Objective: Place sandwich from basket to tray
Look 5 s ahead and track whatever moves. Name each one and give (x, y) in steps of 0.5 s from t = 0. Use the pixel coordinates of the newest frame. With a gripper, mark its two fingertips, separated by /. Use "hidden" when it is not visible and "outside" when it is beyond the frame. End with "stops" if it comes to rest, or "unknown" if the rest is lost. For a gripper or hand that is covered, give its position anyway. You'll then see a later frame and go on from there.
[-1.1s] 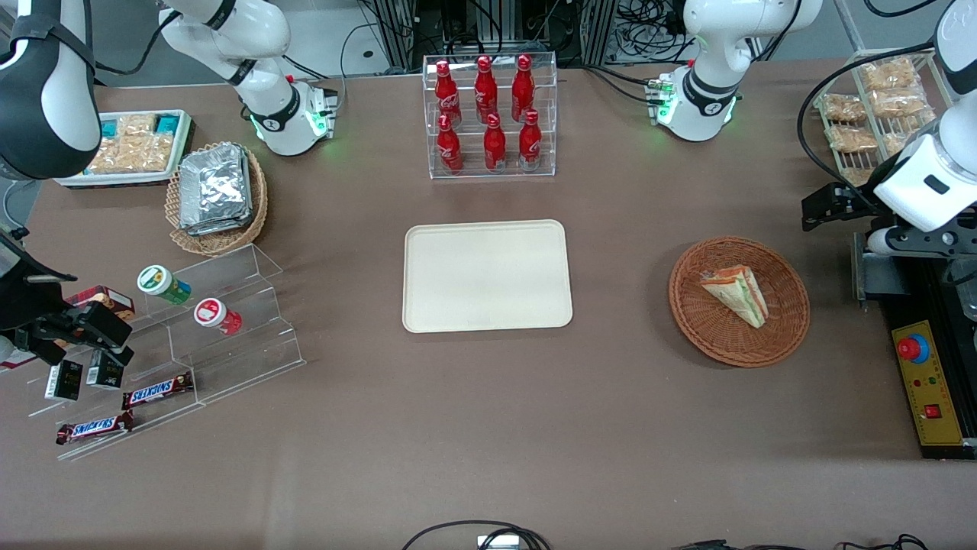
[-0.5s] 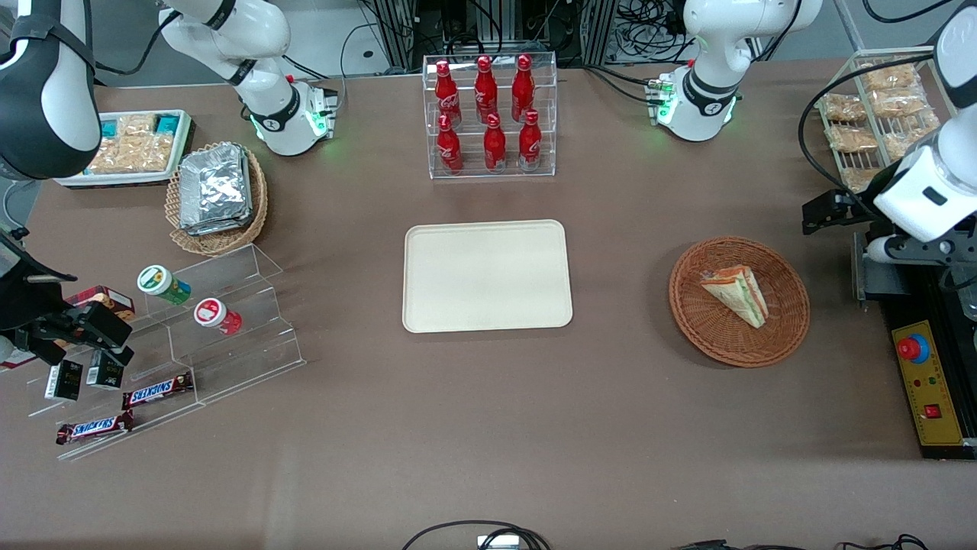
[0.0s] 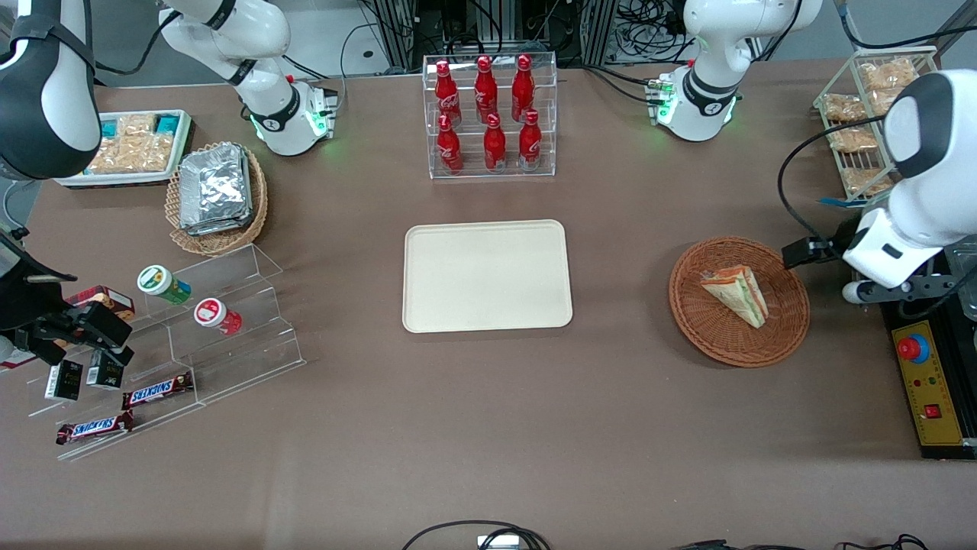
wrapped triangular sandwich: (737, 293) (737, 293) (737, 293) (737, 293) (737, 293) (741, 292) (754, 286) (734, 288) (673, 287) (598, 273) (554, 264)
gripper: (788, 264)/(841, 258) (759, 282)/(800, 265) (742, 291)/(772, 267) (730, 295)/(757, 270) (724, 299)/(747, 276) (729, 295)/(739, 285) (748, 283)/(754, 278) (733, 279)/(741, 275) (661, 274)/(671, 272) (591, 251)/(600, 251) (538, 247)/(547, 247)

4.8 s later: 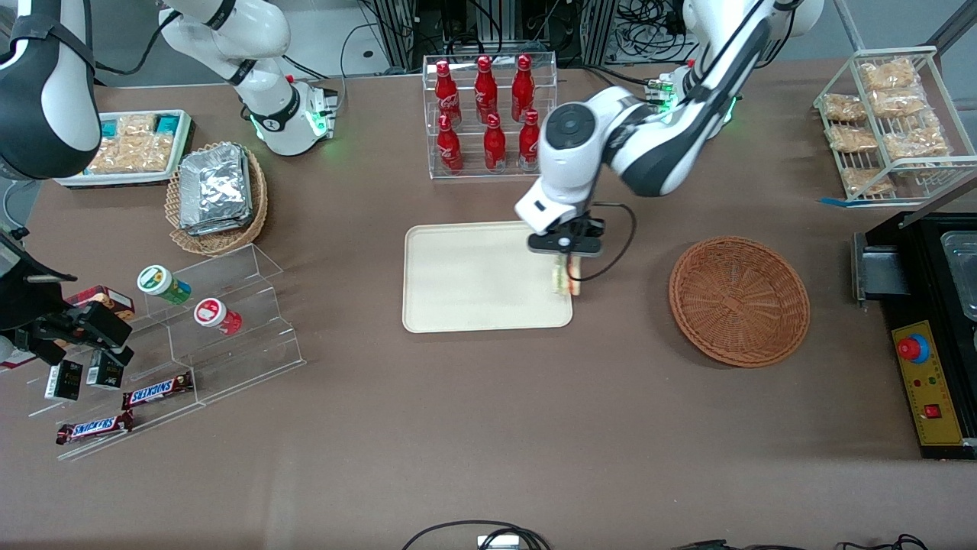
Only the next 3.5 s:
wrapped triangular sandwich: (566, 266) (541, 262) (527, 259) stops
gripper: (563, 247)/(573, 247) (525, 249)/(534, 250) (522, 247)/(531, 248) (508, 249)/(543, 252) (547, 291)/(591, 283) (623, 321)/(670, 300) (679, 312)/(731, 294) (776, 257)/(836, 248)

